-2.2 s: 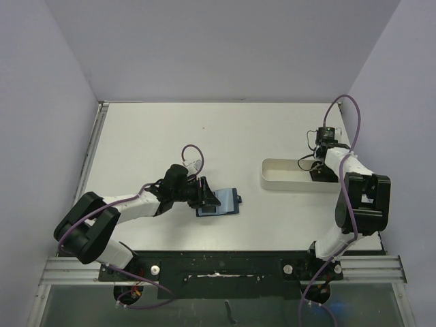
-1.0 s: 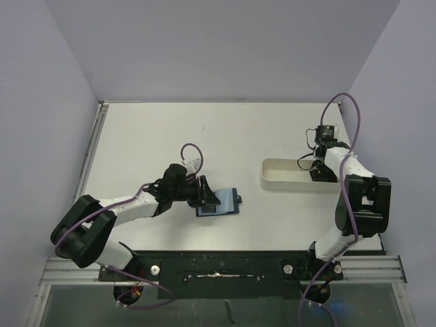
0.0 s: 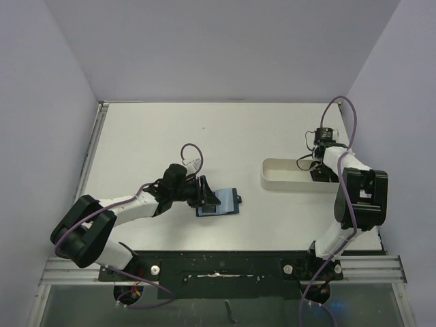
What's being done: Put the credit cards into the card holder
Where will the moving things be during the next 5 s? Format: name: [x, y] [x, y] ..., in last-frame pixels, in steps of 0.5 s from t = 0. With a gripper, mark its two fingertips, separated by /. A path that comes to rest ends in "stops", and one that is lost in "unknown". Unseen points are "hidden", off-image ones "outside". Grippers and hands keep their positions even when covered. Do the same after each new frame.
black credit card with gold chip: hidden hidden hidden hidden [251, 161] [235, 168] [224, 174] [217, 180] [211, 194] [212, 200] [215, 201]
robot's left gripper: [216, 203]/[220, 202] [216, 203]/[220, 202] [216, 203]/[220, 203] [214, 196]/[222, 195] [214, 176]/[221, 174] [216, 171]/[220, 169] [218, 170]/[218, 170] [211, 175]/[211, 175] [208, 189]/[208, 189] [208, 195]/[208, 195] [212, 196]/[212, 196]
robot's right gripper: [336, 174]/[338, 174] [337, 170]/[337, 170] [331, 160]/[331, 160] [293, 146]/[293, 146] [251, 160]/[251, 160] [239, 165]/[239, 165] [230, 171]/[230, 171] [233, 173]/[237, 175] [228, 187]/[233, 188] [231, 198]/[234, 198] [232, 199]/[235, 199]

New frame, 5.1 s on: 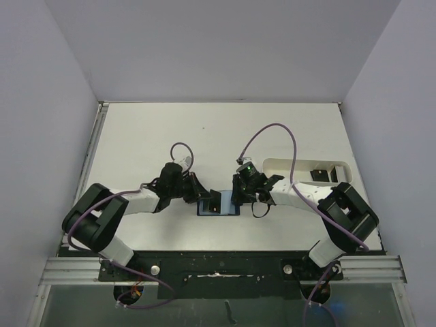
black credit card with gold chip: [215, 201] [216, 202] [216, 202] [217, 202] [219, 203] [221, 203] [221, 203] [224, 204] [225, 204] [226, 205] [228, 206]
robot's left gripper: [212, 196]/[212, 196] [213, 198]/[213, 198] [212, 199]/[212, 199] [213, 199]/[213, 199] [217, 198]/[217, 198] [219, 200]/[219, 200] [221, 199]/[221, 199] [223, 199]/[223, 199] [224, 199]/[224, 199] [220, 200]/[225, 198] [224, 201]/[228, 200]
robot's right gripper: [232, 199]/[235, 199] [233, 199]/[236, 199] [234, 199]/[237, 199] [235, 199]/[239, 199] [237, 200]/[240, 200] [238, 200]/[240, 200] [238, 200]/[240, 200] [238, 200]/[240, 200] [239, 201]/[241, 201] [244, 204]/[246, 204] [243, 203]/[245, 203]

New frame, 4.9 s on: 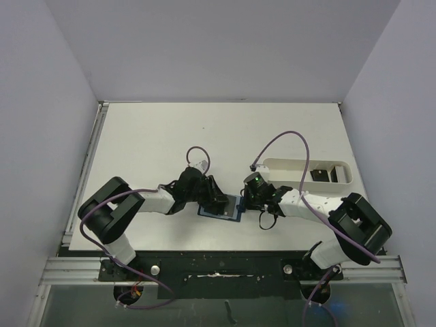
robot's left gripper: [223, 201]/[227, 200] [224, 198]/[230, 196] [219, 200]/[225, 198] [222, 202]/[227, 200] [223, 203]/[229, 201] [208, 192]/[216, 189] [207, 200]/[215, 197] [206, 200]/[214, 197] [207, 201]/[215, 198] [207, 199]/[215, 197] [207, 203]/[215, 201]
robot's right gripper: [243, 203]/[245, 204] [245, 204]/[247, 204] [247, 207]/[249, 207] [241, 206]/[243, 206] [243, 206]/[246, 206] [237, 199]/[242, 200] [231, 204]/[235, 204] stops

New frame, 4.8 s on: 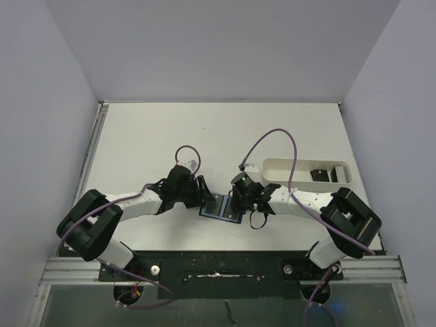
dark grey credit card: [214, 205] [215, 204] [218, 204] [225, 204] hidden hidden hidden hidden hidden hidden hidden
robot's left gripper: [207, 203]/[215, 201] [208, 203]/[216, 201] [215, 202]/[222, 200] [222, 200]/[223, 200] [226, 203]/[226, 203] [223, 202]/[228, 201] [204, 200]/[214, 199] [201, 204]/[211, 203] [204, 207]/[214, 206] stops
robot's right gripper: [232, 204]/[235, 204] [231, 203]/[235, 203] [231, 203]/[234, 203] [232, 202]/[235, 202] [239, 200]/[244, 200] [255, 180]/[264, 181] [303, 159]/[312, 161] [326, 167]/[336, 168] [331, 172]/[340, 172] [337, 174]/[342, 174] [338, 172]/[338, 172]

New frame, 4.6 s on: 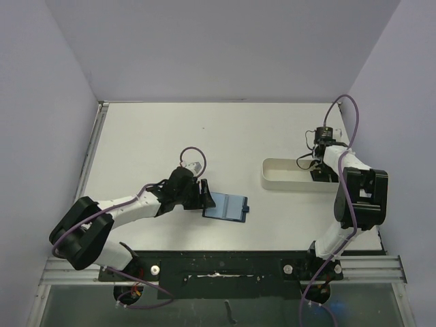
glossy black credit card: hidden hidden hidden hidden [262, 176] [240, 187] [233, 192] [233, 192] stops
robot's left gripper: [204, 205]/[214, 205] [204, 206]/[214, 205] [204, 207]/[214, 206] [210, 212]/[218, 211] [214, 206]/[221, 204] [221, 195]/[228, 192] [227, 191]/[228, 191] [229, 190]/[229, 190] [226, 191]/[226, 191] stops
robot's right gripper: [337, 174]/[340, 174] [337, 170]/[337, 170] [325, 159]/[325, 159] [298, 160]/[298, 160] [268, 173]/[268, 173] [246, 185]/[246, 185] [240, 189]/[240, 189] [238, 189]/[240, 190] [233, 191]/[236, 193] [234, 193]/[235, 193] [236, 195]/[236, 195]

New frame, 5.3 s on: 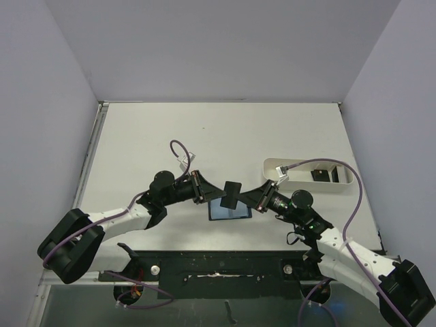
glossy black credit card: [230, 195] [231, 196] [230, 195] [228, 196] [225, 204] [223, 217] [224, 216] [223, 213] stops
robot's left gripper: [225, 193]/[226, 193] [222, 193]/[222, 193] [217, 196]/[220, 194] [217, 194]/[220, 192] [221, 196]/[222, 196] [216, 200]/[219, 199] [210, 214]/[216, 211] stops
robot's right gripper: [236, 196]/[236, 196] [236, 197]/[236, 197] [235, 195]/[235, 195] [233, 198]/[233, 198] [230, 196]/[231, 196] [233, 195]/[235, 196] [228, 213]/[235, 214] [222, 212]/[230, 214] [221, 210]/[226, 212] stops

